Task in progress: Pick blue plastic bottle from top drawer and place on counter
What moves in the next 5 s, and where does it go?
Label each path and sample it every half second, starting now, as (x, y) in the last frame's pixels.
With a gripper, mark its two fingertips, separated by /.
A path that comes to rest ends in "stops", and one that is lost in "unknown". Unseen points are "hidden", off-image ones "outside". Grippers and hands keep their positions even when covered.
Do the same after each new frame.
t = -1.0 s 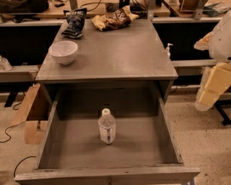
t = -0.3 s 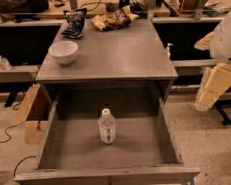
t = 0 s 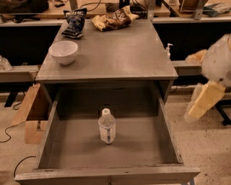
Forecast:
clear plastic water bottle: (107, 128) (107, 128) (107, 128) (107, 128) (107, 128) (107, 128) (107, 128) (105, 128) (100, 129) (101, 126) (103, 118)
robot gripper with yellow fingers: (186, 60)/(188, 119) (168, 76)/(165, 131) (156, 83)/(151, 136) (148, 86)/(142, 137) (136, 92)/(128, 141) (122, 99)/(114, 144) (113, 104)/(105, 146) (104, 111)/(97, 145) (95, 119)/(90, 137) (95, 118)/(91, 132) (96, 111)/(93, 125)

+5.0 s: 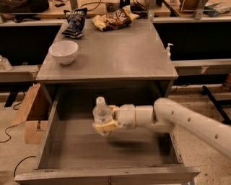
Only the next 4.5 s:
clear plastic water bottle: (103, 118) (105, 79) (112, 42) (115, 23) (116, 22) (116, 34) (114, 40) stops
robot gripper with yellow fingers: (96, 111)/(93, 125) (97, 73)/(94, 87) (102, 38)/(100, 50) (104, 18)/(102, 28) (106, 18)/(103, 25) (107, 30)/(104, 37) (107, 36)/(104, 43) (107, 36)/(103, 43) (107, 35)/(102, 43) (111, 28)/(99, 51)

